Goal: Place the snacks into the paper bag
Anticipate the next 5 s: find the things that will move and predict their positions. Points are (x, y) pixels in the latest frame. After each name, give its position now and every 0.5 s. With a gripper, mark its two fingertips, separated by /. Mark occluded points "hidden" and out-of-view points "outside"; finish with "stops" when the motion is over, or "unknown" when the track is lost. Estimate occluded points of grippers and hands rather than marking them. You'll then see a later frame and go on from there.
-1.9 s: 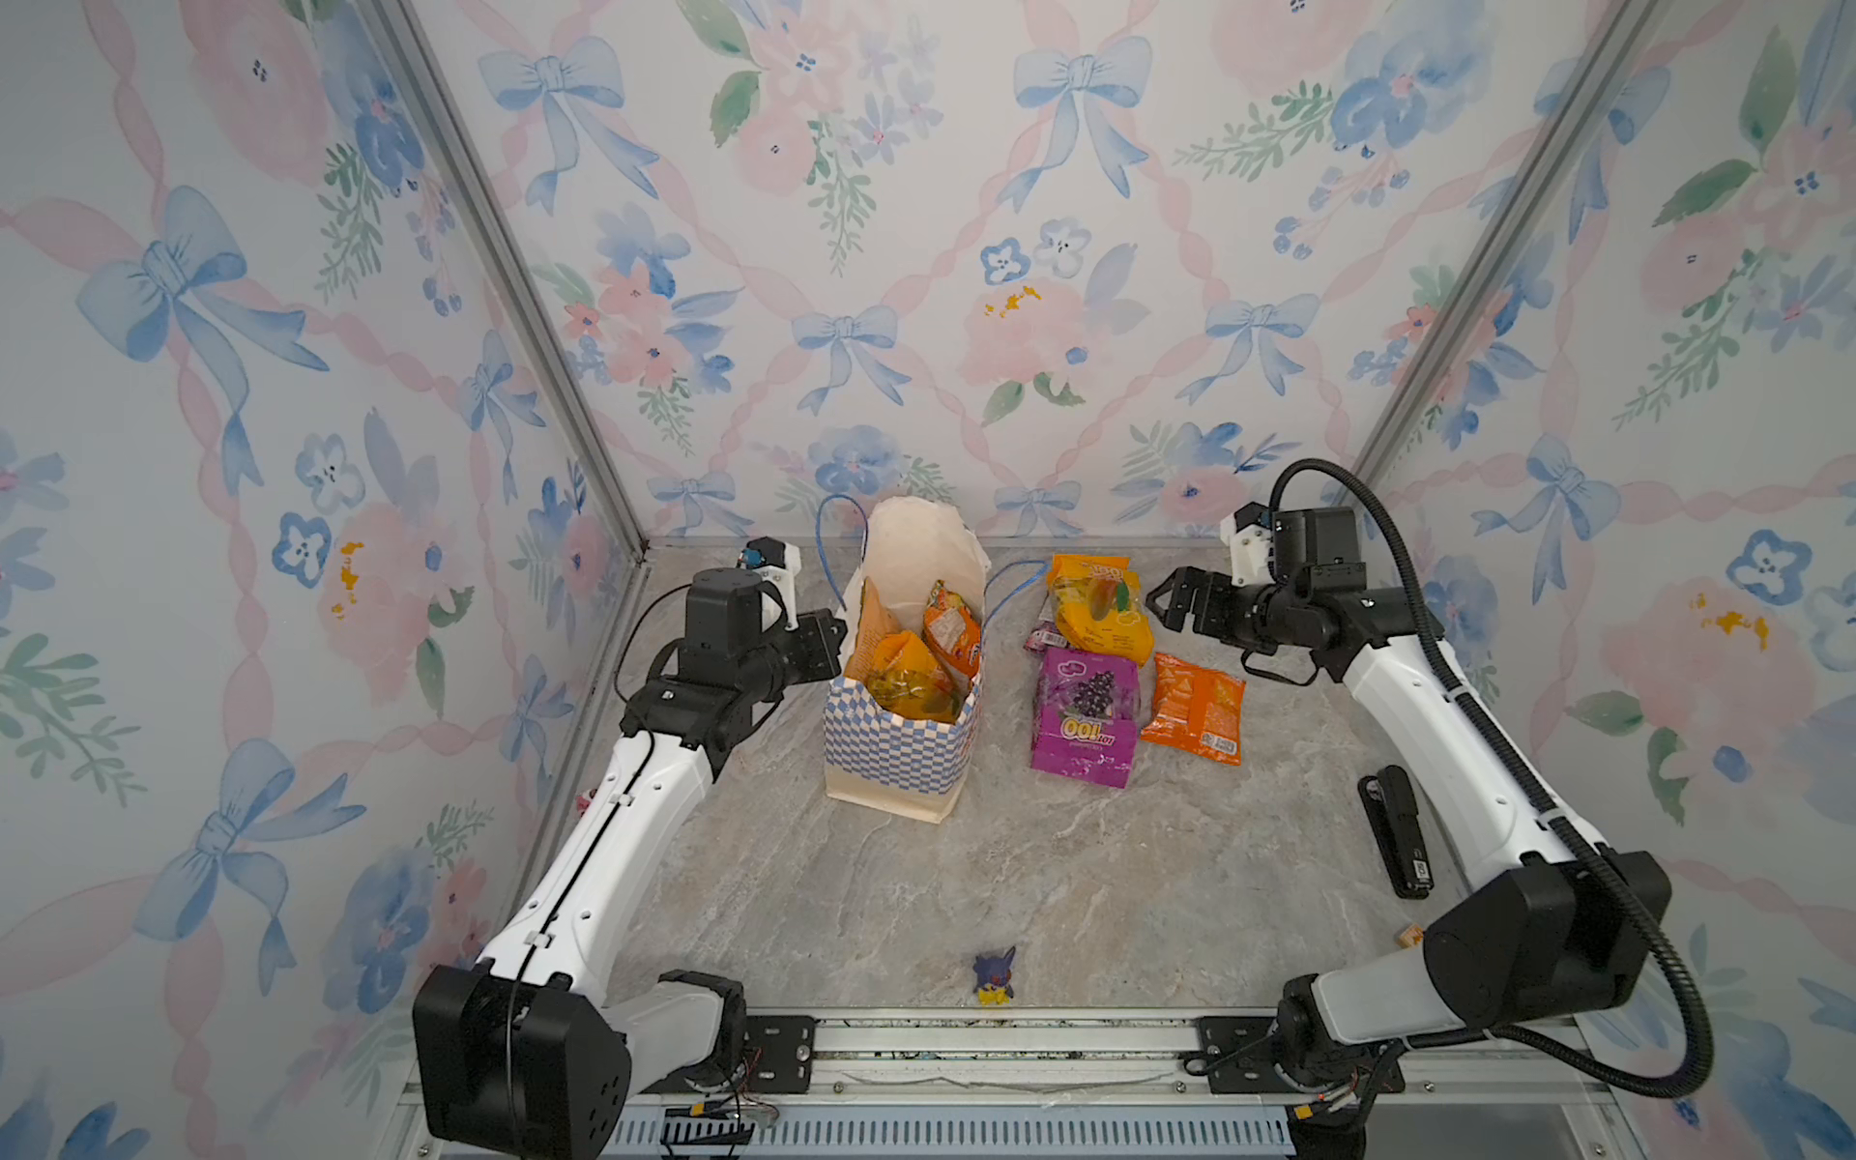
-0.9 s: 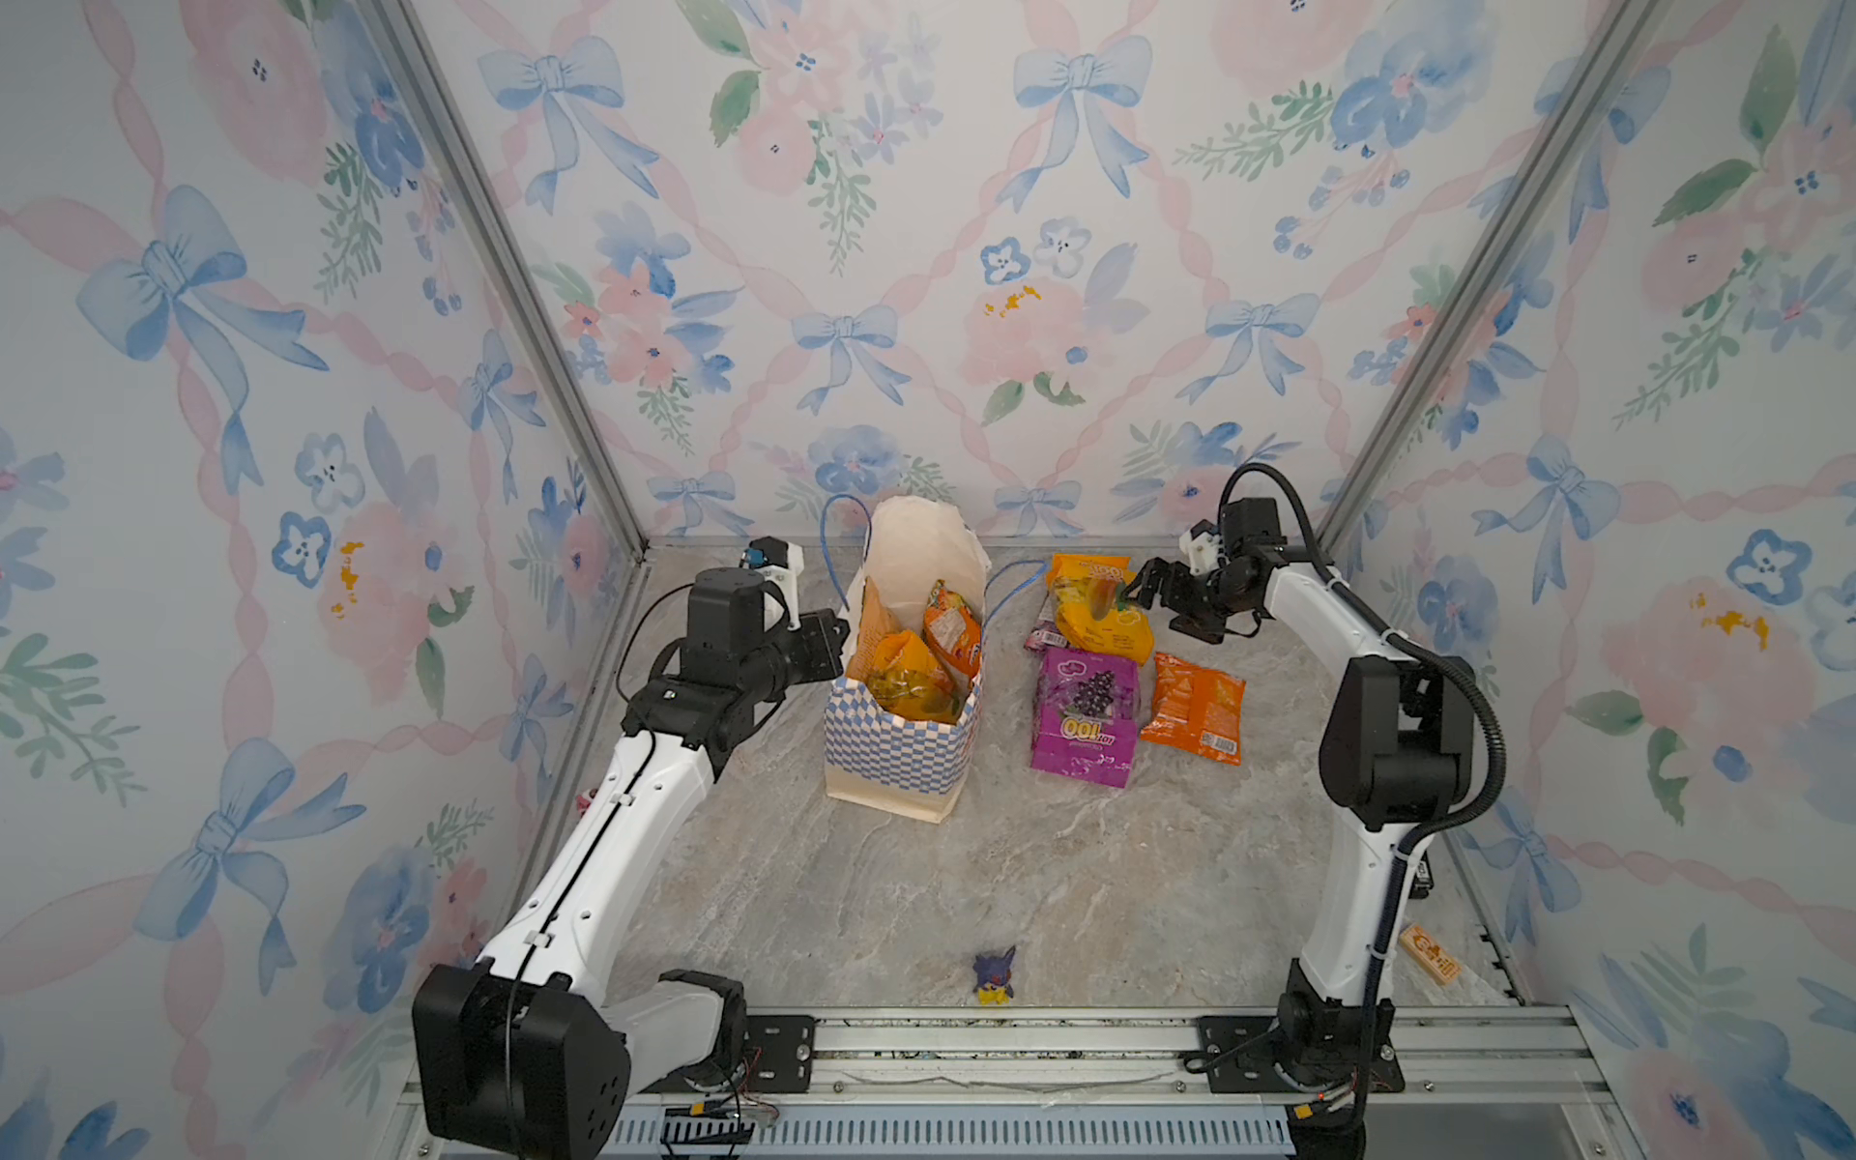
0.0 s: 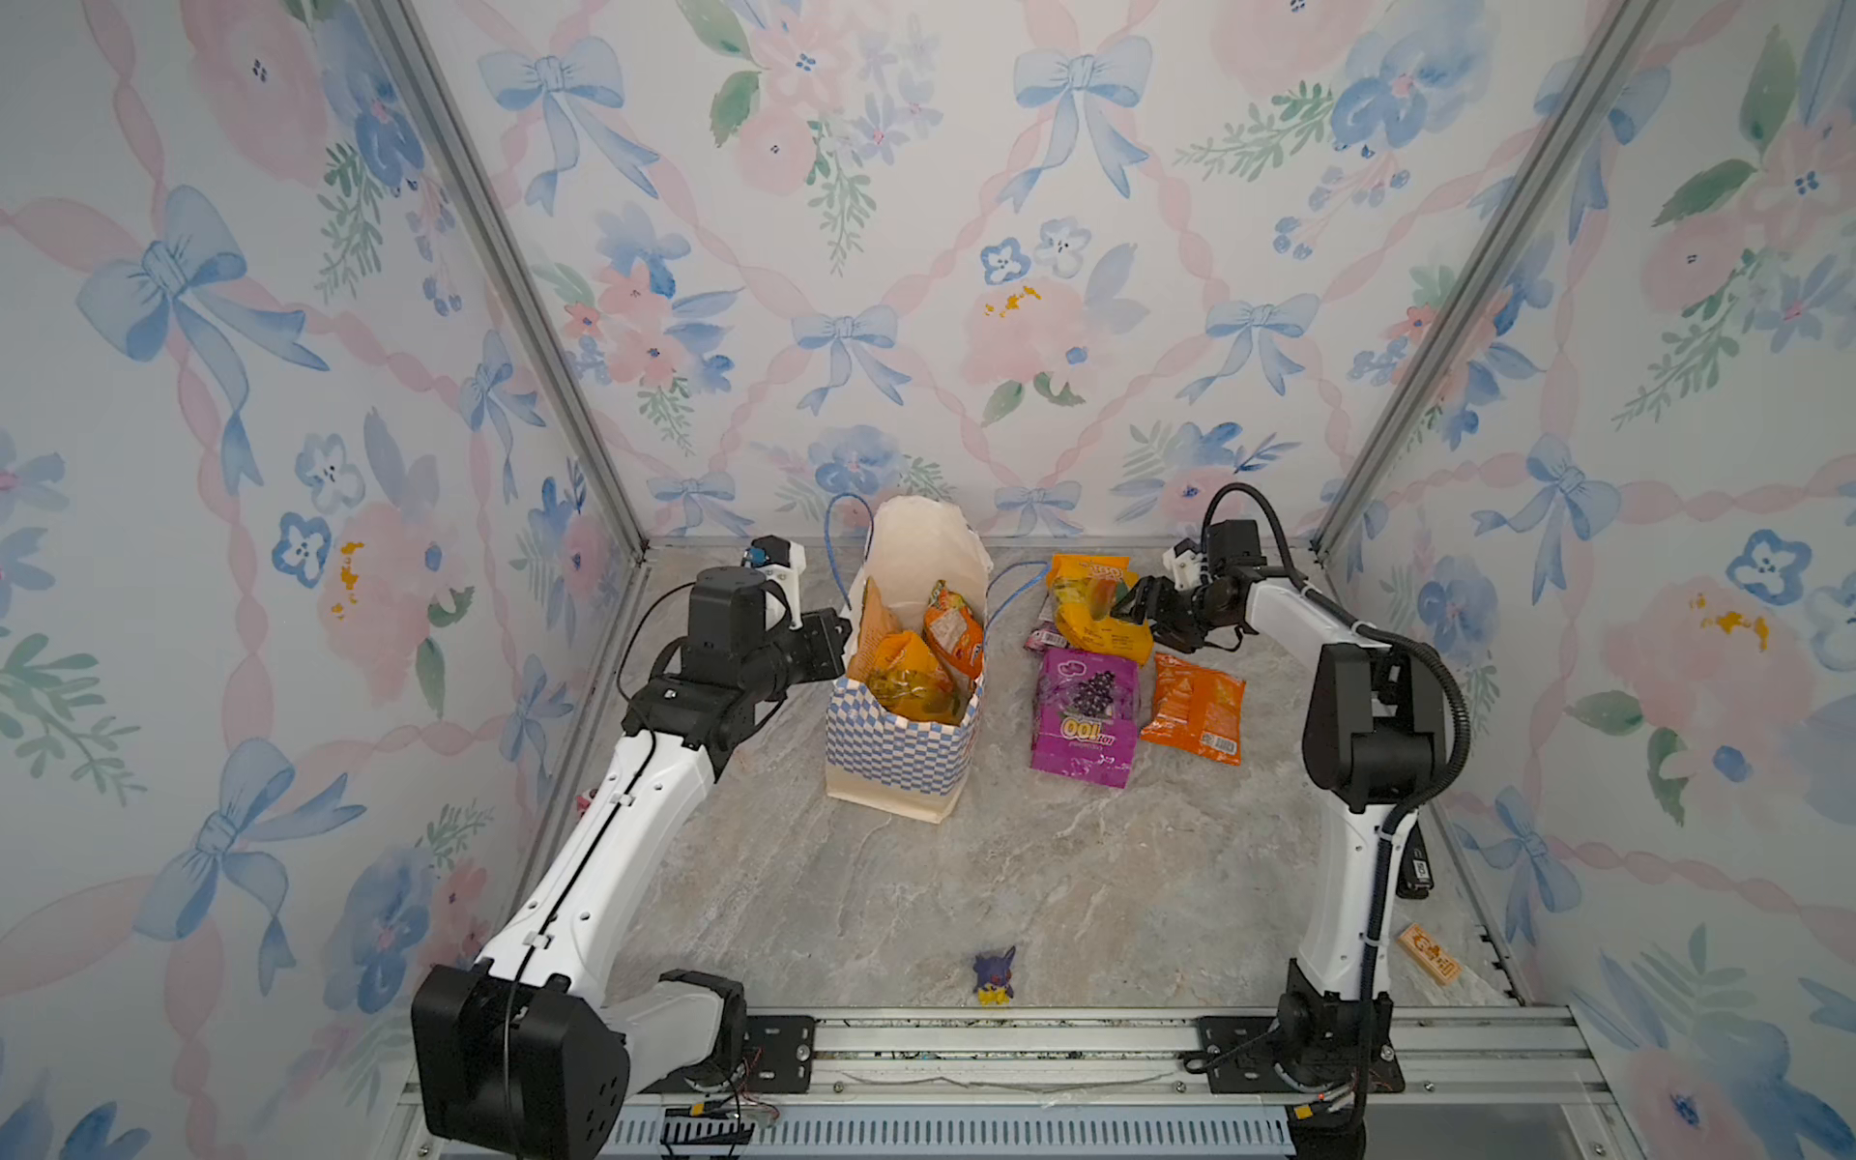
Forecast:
yellow snack pouch: (1096, 606) (1090, 600) (1093, 600) (1128, 589) (1153, 537) (1111, 532) (1024, 557) (937, 583) (938, 595) (939, 608) (939, 622)
robot's right gripper: (1112, 612)/(1143, 632) (1127, 619)/(1128, 620) (1134, 620)/(1135, 621) (1153, 565)/(1154, 566) (1176, 491)/(1175, 493) (1174, 396)/(1173, 397) (1011, 447)/(1011, 448) (941, 530)/(943, 530) (942, 555)/(943, 554) (947, 583)/(950, 582) (944, 583)/(946, 582)

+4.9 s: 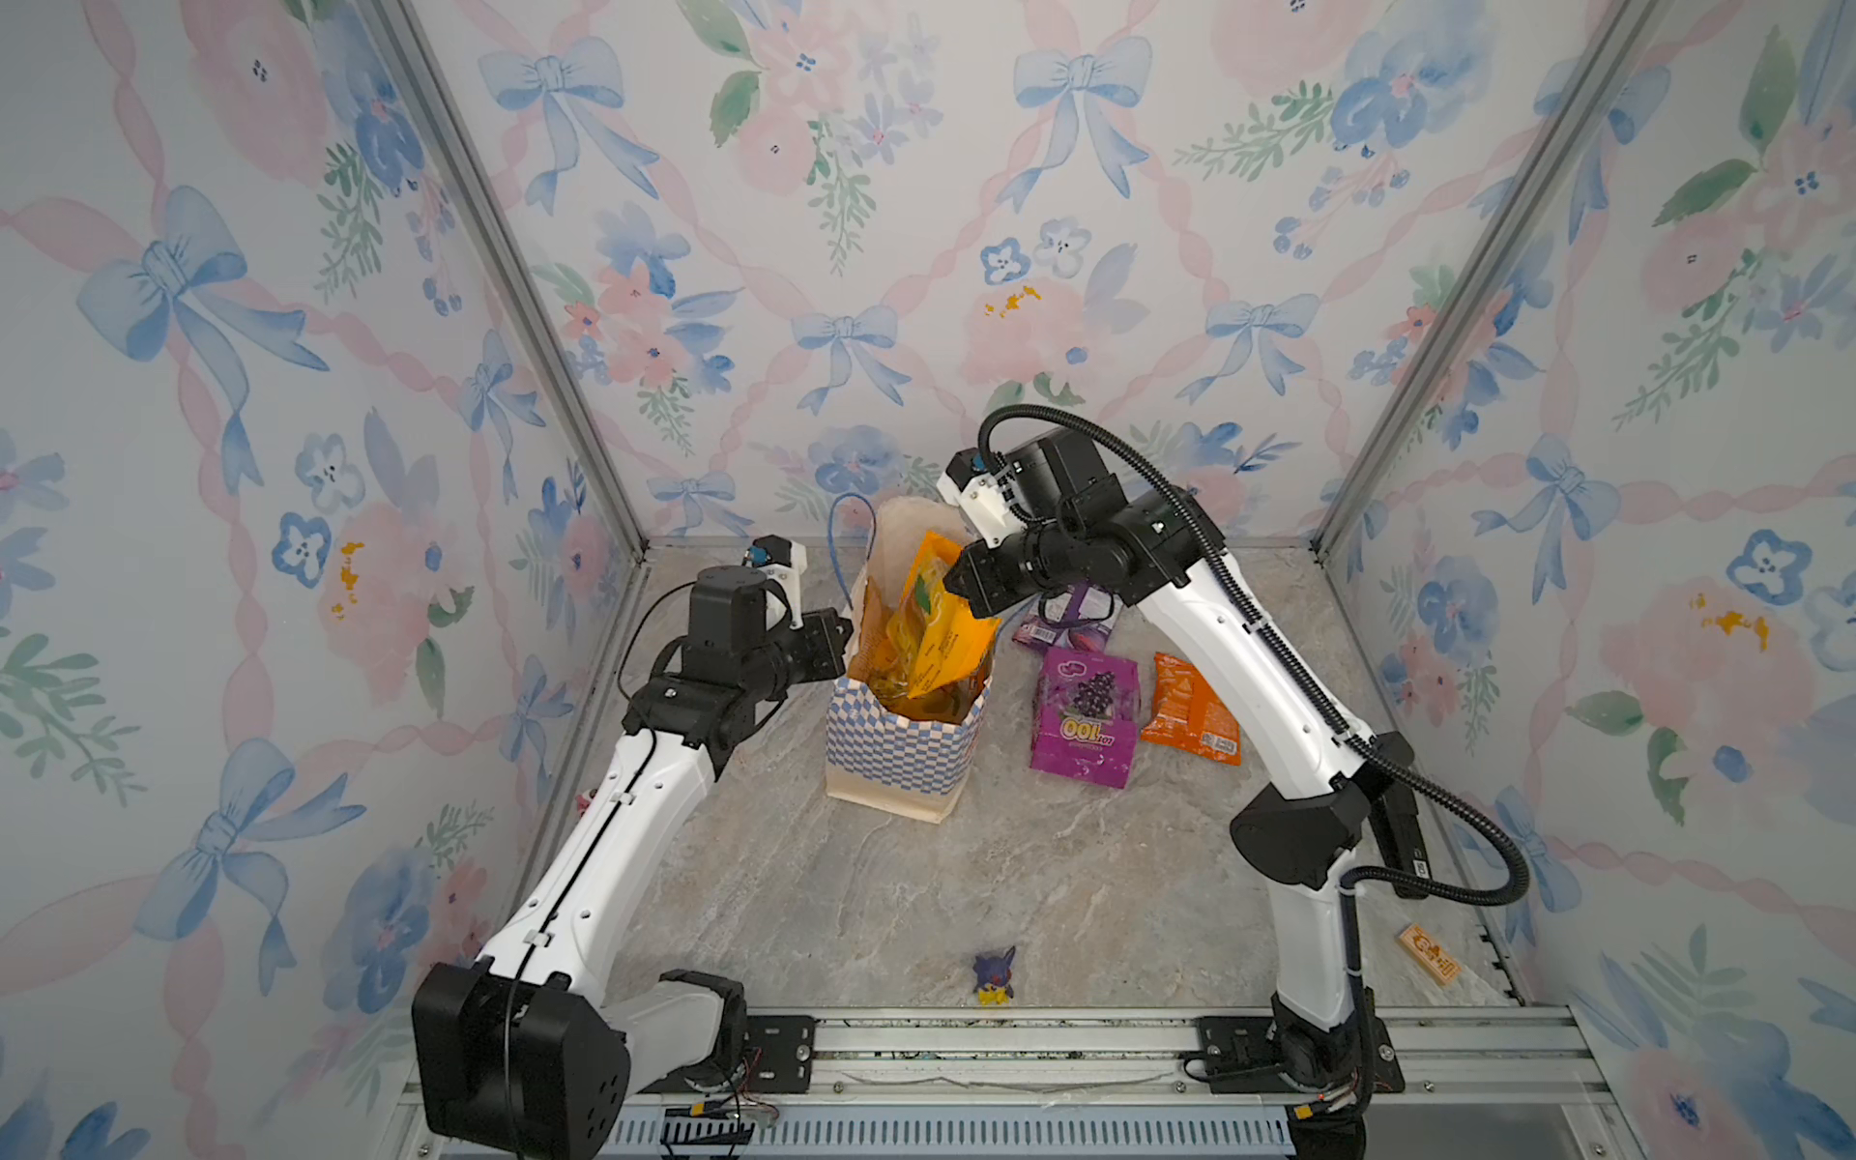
yellow snack pouch: (940, 618) (938, 638) (950, 651) (971, 658) stops
robot's right gripper: (945, 583)/(947, 582) (936, 583)/(938, 582) (917, 570)/(919, 568) (922, 571)/(932, 566) (984, 608)/(1014, 590) (1124, 652)/(1187, 641) (1171, 713)/(1233, 733) (1137, 720)/(1191, 747) (1086, 703)/(1149, 719) (1083, 691)/(1147, 706) (1064, 697)/(1128, 709)

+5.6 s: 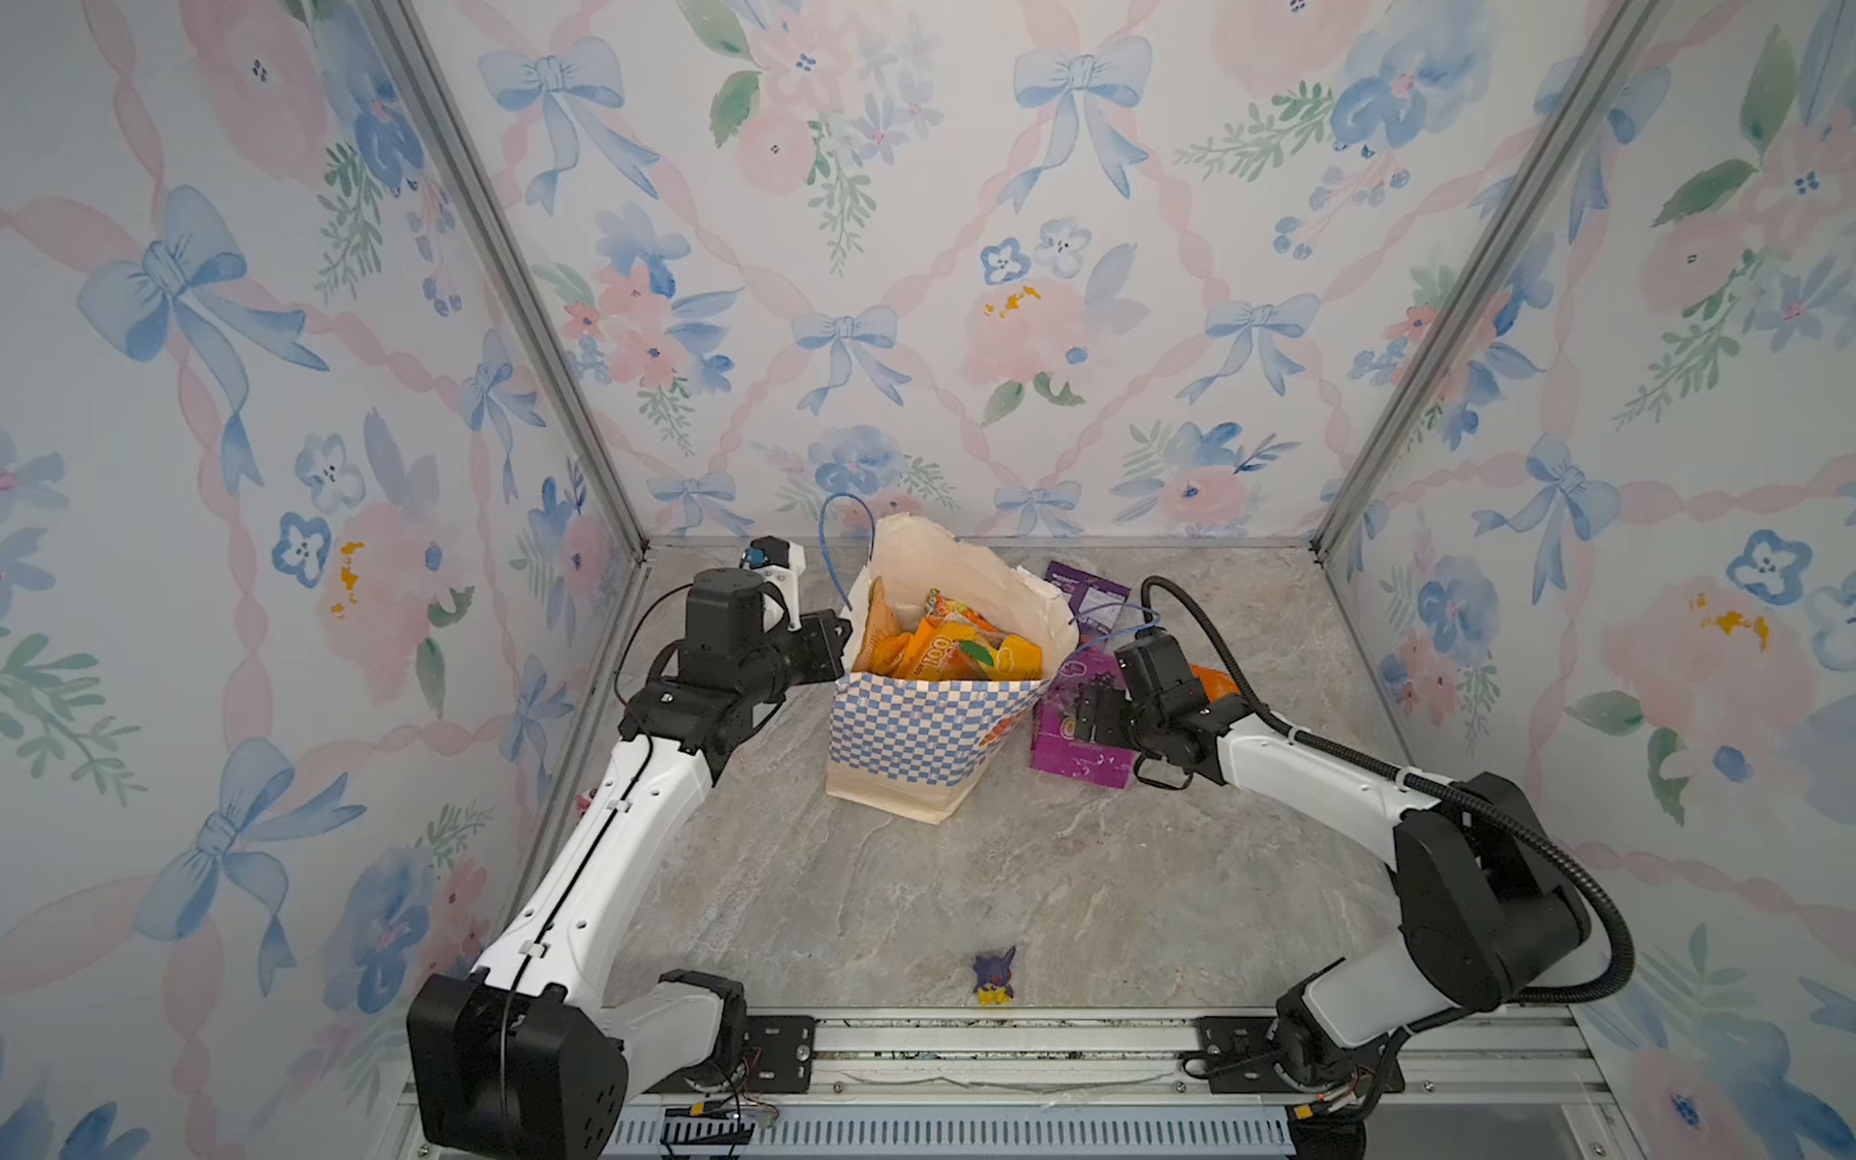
magenta grape snack pouch: (1085, 716) (1085, 716) (1085, 716) (1076, 716) (1079, 713) (1111, 669) (1142, 624) (1144, 569) (1039, 560) (962, 572) (928, 605)
robot's right gripper: (1080, 710)/(1147, 722) (1090, 717)/(1154, 734) (1091, 723)/(1130, 735) (1112, 728)/(1115, 730) (1117, 721)/(1118, 721) (1121, 688)/(1122, 689) (1157, 608)/(1157, 609) (1219, 501)/(1219, 502) (1079, 486)/(1080, 487) (972, 520)/(973, 520) (939, 559)/(940, 559)

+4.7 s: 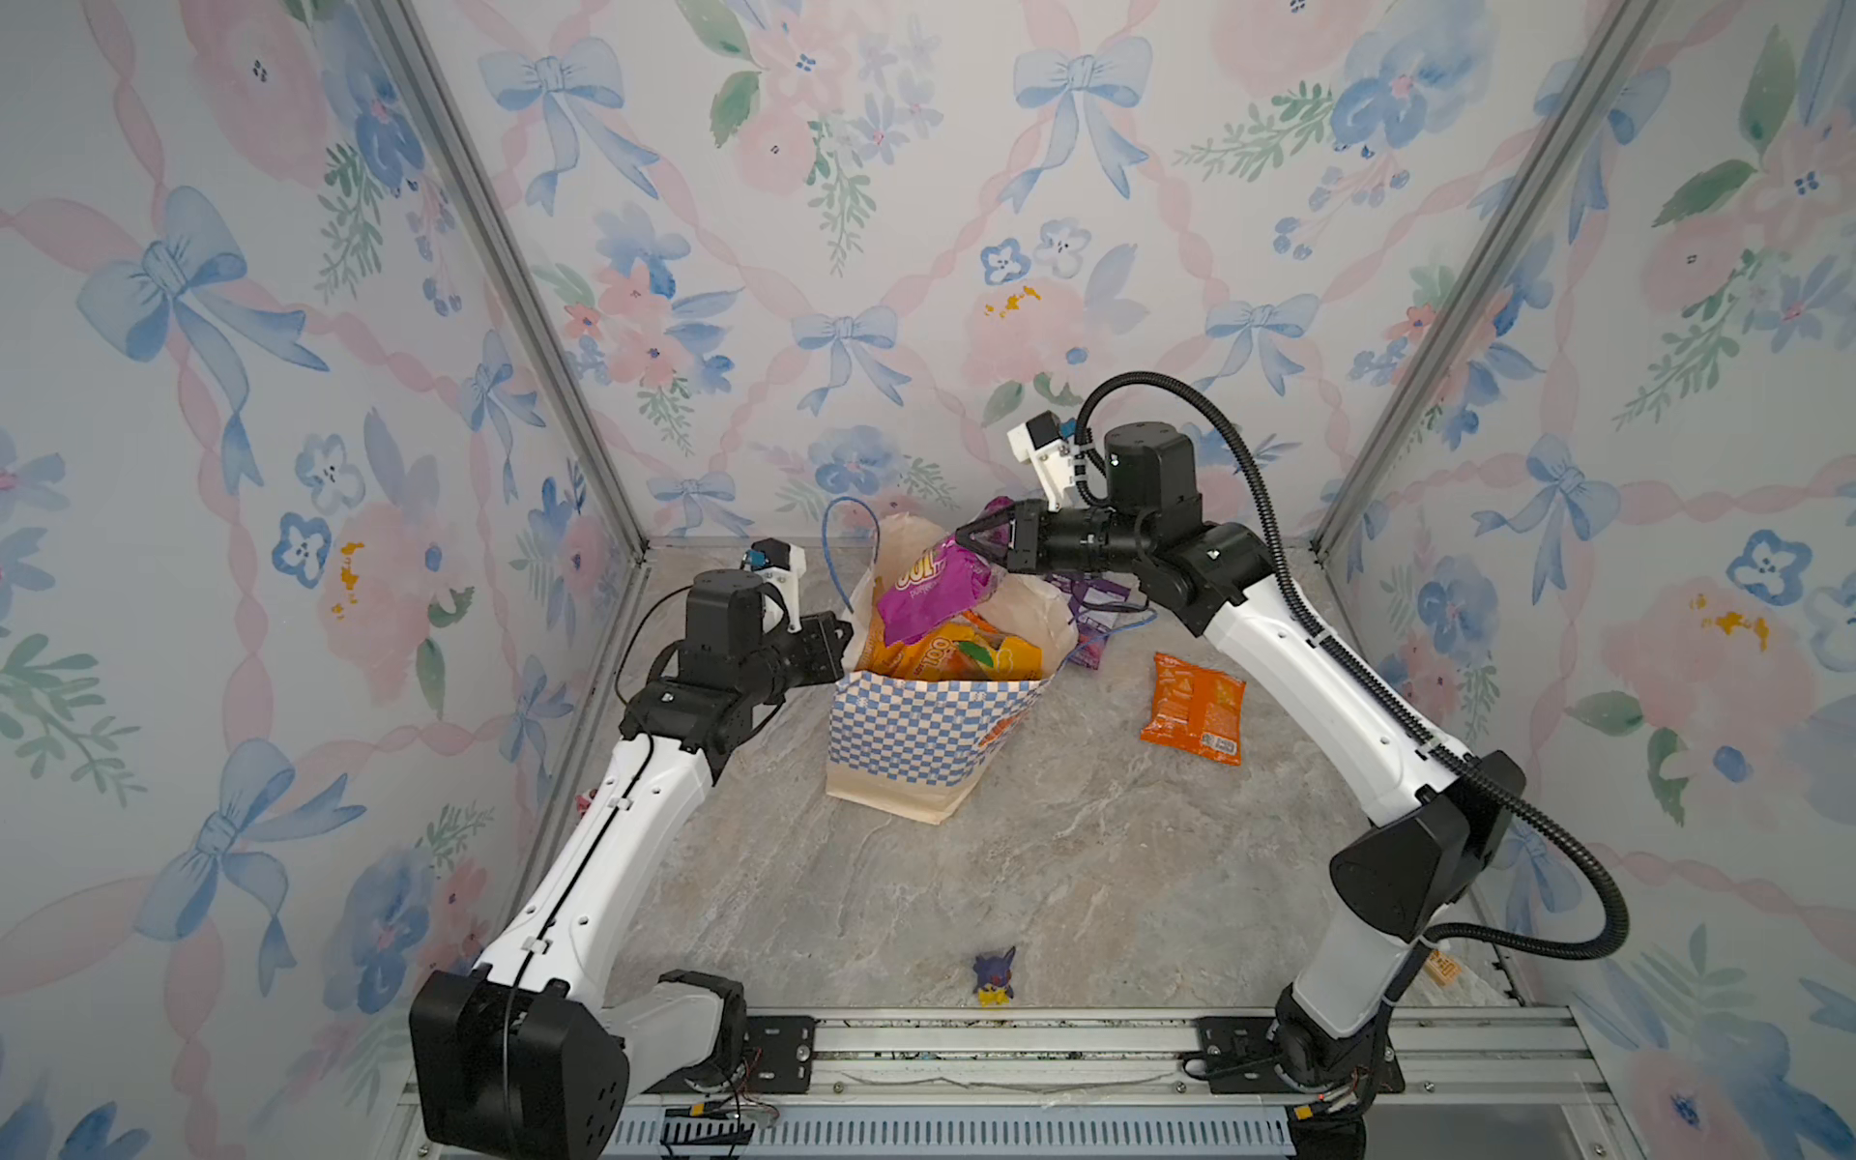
checkered paper bag: (934, 664) (934, 664) (934, 664) (934, 664) (934, 664) (934, 664) (934, 664) (924, 666) (893, 673) stops
yellow snack pouch: (971, 658) (971, 658) (971, 664) (971, 667) (971, 667) (971, 667) (971, 667) (961, 668) (931, 669) stops
magenta grape snack pouch: (942, 580) (921, 618) (917, 655) (919, 652) (919, 652) (919, 652) (919, 652) (911, 655) (885, 663) stops
robot's left gripper: (851, 629)/(851, 629) (851, 629)/(851, 629) (851, 630)/(851, 630) (852, 630)/(852, 630) (852, 630)/(852, 630) (853, 630)/(853, 630) (852, 630)/(852, 630) (852, 633)/(852, 633) (843, 645)/(843, 645) (818, 655)/(818, 655) (816, 654)/(816, 654)
robot's right gripper: (956, 534)/(958, 535) (921, 581)/(923, 580) (907, 631)/(909, 630) (907, 643)/(920, 636) (933, 642)/(961, 624) (1146, 601)/(1188, 597) (1147, 689)/(1192, 698) (1078, 684)/(1120, 696) (984, 648)/(1027, 654) (962, 651)/(1008, 651) (1001, 642)/(1048, 644)

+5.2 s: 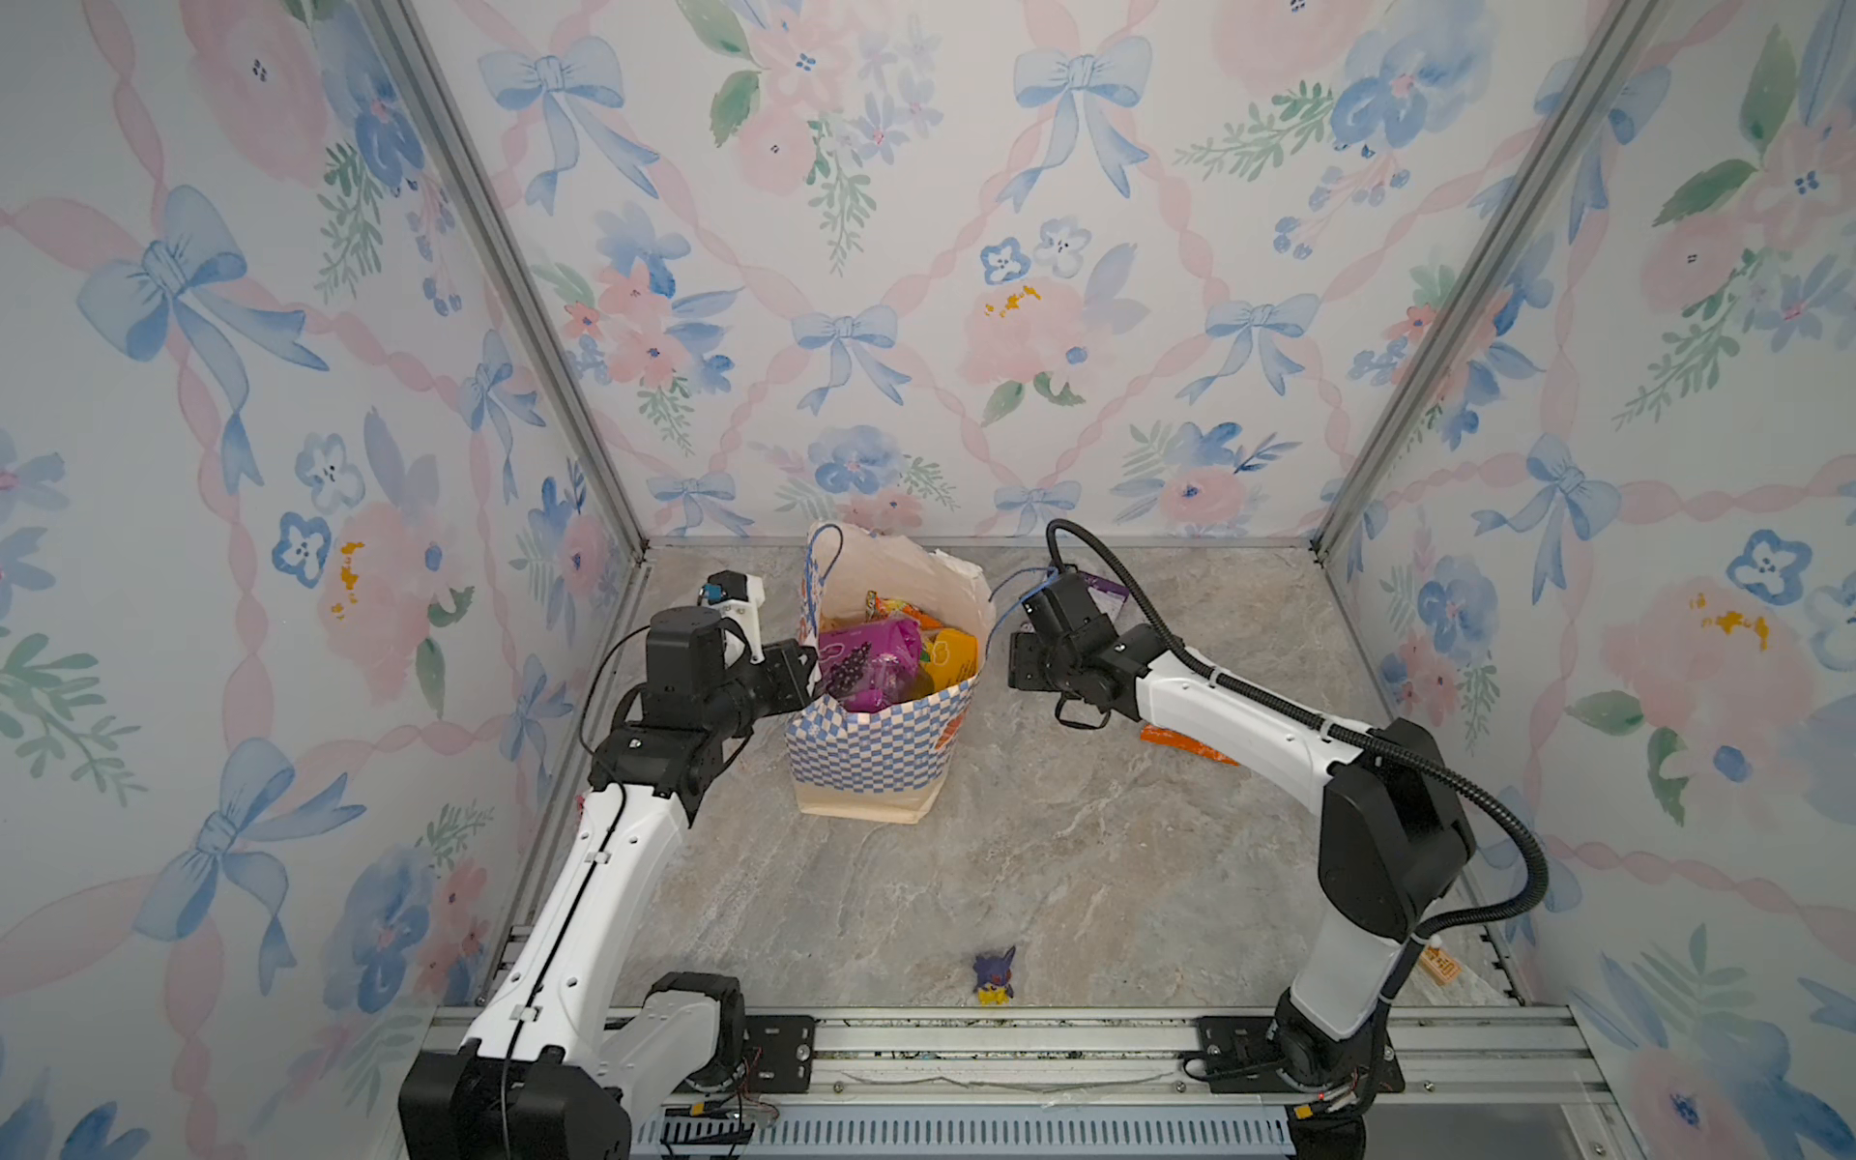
robot's right gripper: (1014, 657)/(1062, 659) (1012, 670)/(1064, 672) (1077, 626)/(1135, 647) (1096, 600)/(1141, 635) (1086, 595)/(1125, 631) (1051, 602)/(1087, 631) (1057, 620)/(1071, 632) (1067, 629)/(1069, 630) (1085, 644)/(1086, 646) (1083, 642)/(1085, 643) (1082, 617)/(1083, 618)

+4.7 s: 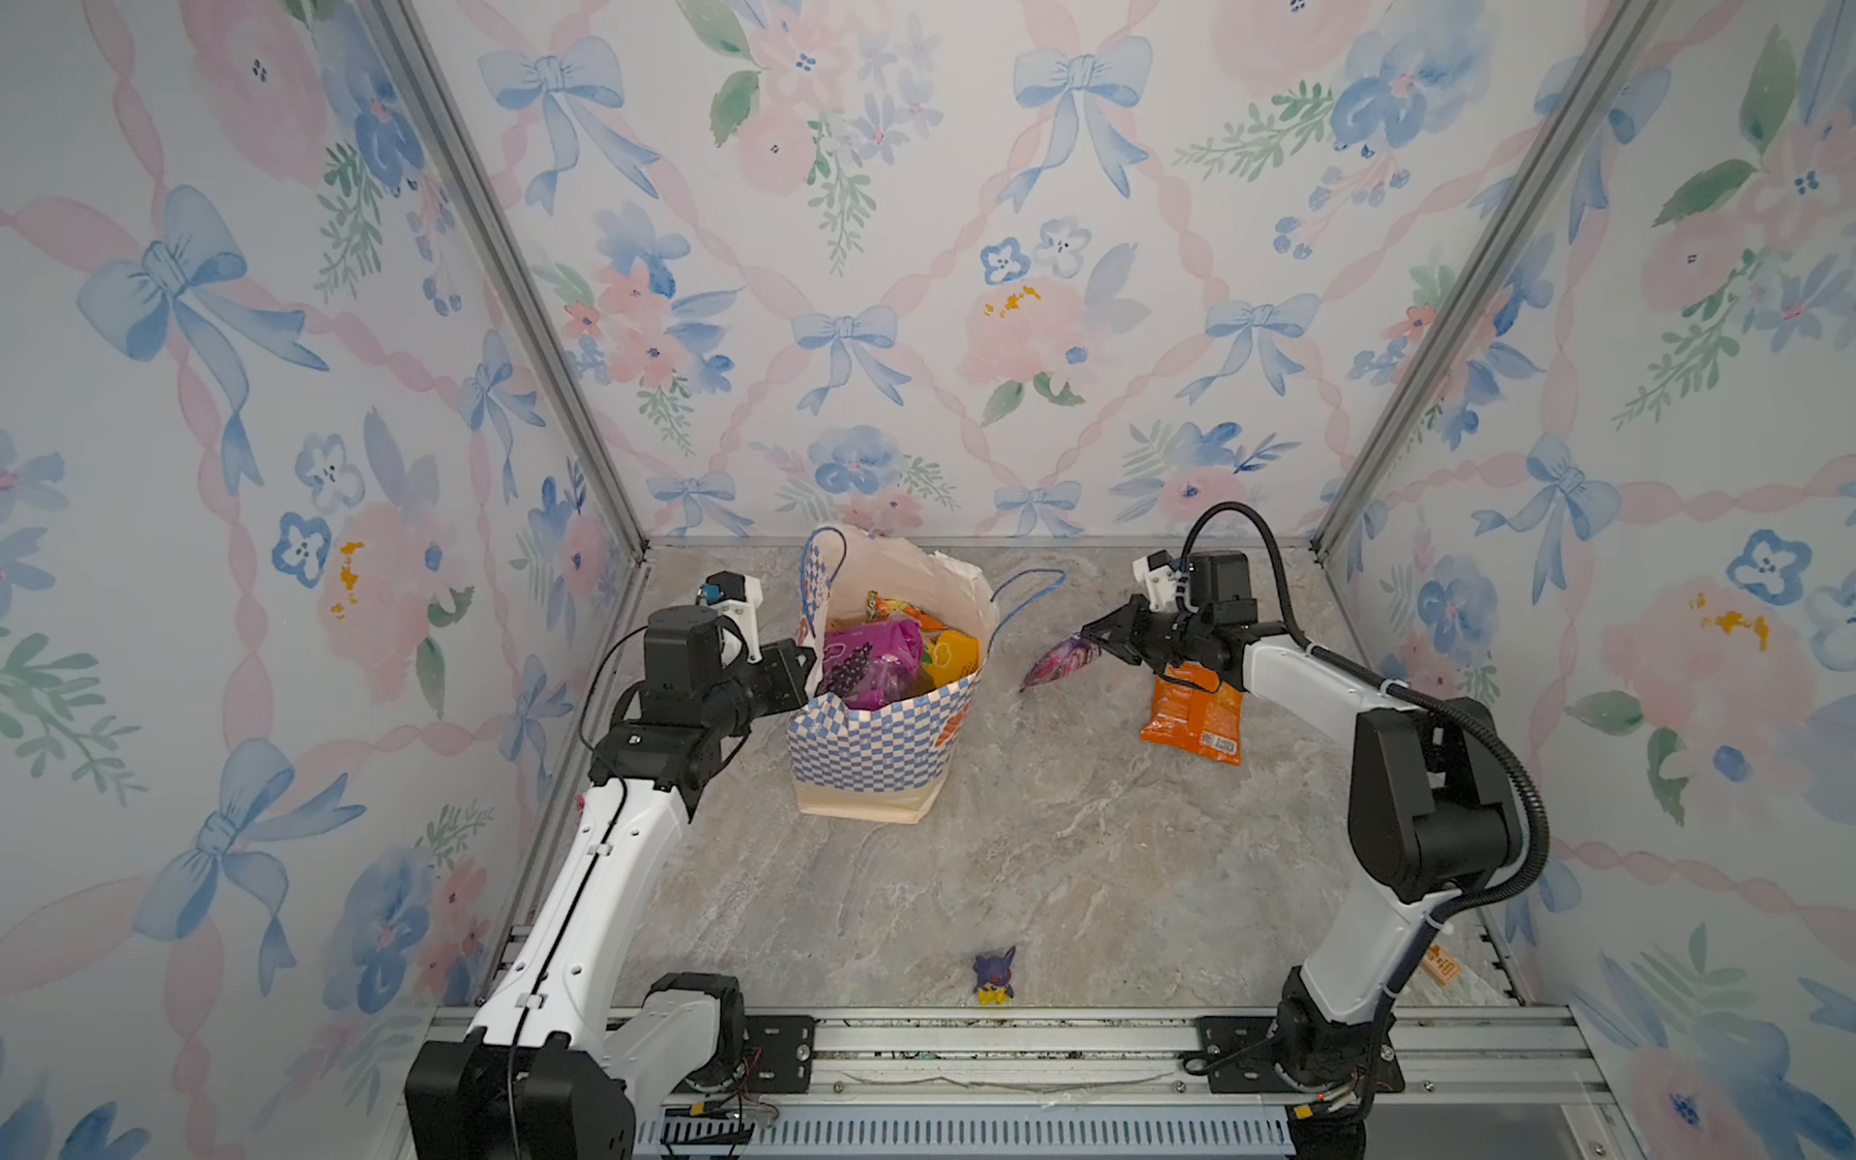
dark purple snack packet: (1067, 655) (1061, 632) (1076, 577) (1102, 493) (1000, 568) (960, 657) (959, 658) (958, 658) (955, 657) stops
robot's right gripper: (1081, 631)/(1083, 632) (1084, 601)/(1085, 602) (1101, 537)/(1101, 538) (1112, 452)/(1113, 452) (974, 483)/(975, 483) (906, 536)/(907, 536) (961, 591)/(981, 580) (996, 687)/(1038, 674) (966, 673)/(1009, 669) (970, 650)/(972, 651) (948, 616)/(950, 616)

